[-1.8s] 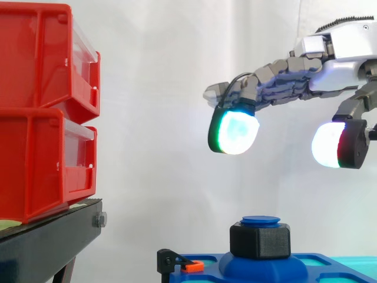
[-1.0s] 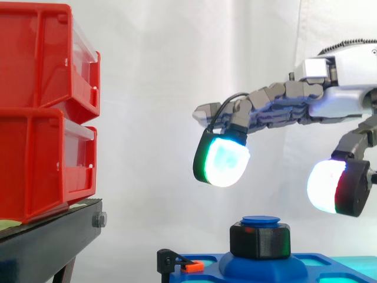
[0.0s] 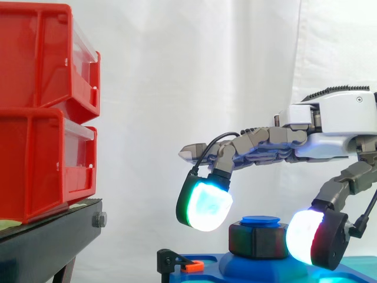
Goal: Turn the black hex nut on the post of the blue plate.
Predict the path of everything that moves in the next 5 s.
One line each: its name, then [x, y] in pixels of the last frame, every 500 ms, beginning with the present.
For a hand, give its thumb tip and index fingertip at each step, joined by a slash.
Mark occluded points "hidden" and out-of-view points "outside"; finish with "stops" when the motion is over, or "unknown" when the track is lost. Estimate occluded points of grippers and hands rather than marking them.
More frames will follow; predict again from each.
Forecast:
five-fingered robot hand: [299, 252]/[206, 225] [294, 256]/[202, 232] [294, 260]/[202, 236] [296, 263]/[204, 238] [299, 264]/[206, 239] [300, 263]/[208, 240] [304, 263]/[210, 240] [310, 263]/[212, 239] [315, 264]/[214, 239] [321, 264]/[218, 240] [329, 262]/[224, 241]

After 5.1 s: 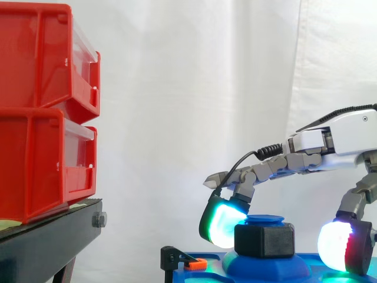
five-fingered robot hand: [330, 261]/[225, 241] [325, 241]/[230, 225] [319, 220]/[234, 210] [311, 201]/[225, 189] [301, 222]/[209, 203] [299, 242]/[204, 221] [300, 259]/[202, 237] [302, 262]/[204, 241] [302, 260]/[206, 241] [302, 261]/[207, 242] [301, 262]/[206, 244]

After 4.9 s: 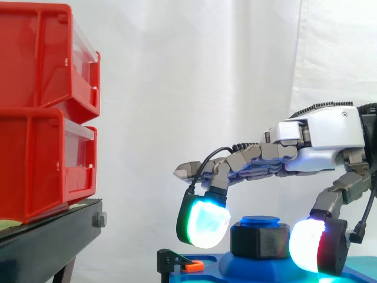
five-fingered robot hand: [302, 261]/[206, 241] [299, 265]/[209, 254] [300, 263]/[210, 254] [301, 262]/[212, 255] [302, 260]/[213, 255] [303, 259]/[214, 255] [302, 260]/[214, 256] [302, 262]/[213, 257] [302, 262]/[213, 258] [303, 261]/[211, 251] [302, 259]/[209, 240]

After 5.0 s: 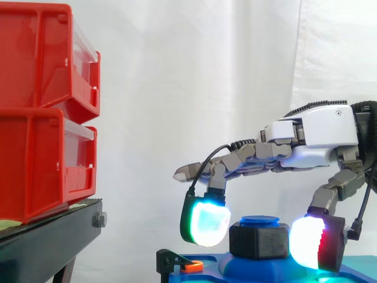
five-fingered robot hand: [302, 259]/[209, 240] [314, 225]/[223, 206] [340, 194]/[252, 183] [376, 151]/[306, 146] [376, 156]/[355, 152] [376, 144]/[361, 147] [376, 116]/[364, 127] [376, 94]/[366, 105] [376, 94]/[358, 108] [376, 94]/[350, 110] [376, 94]/[346, 111]

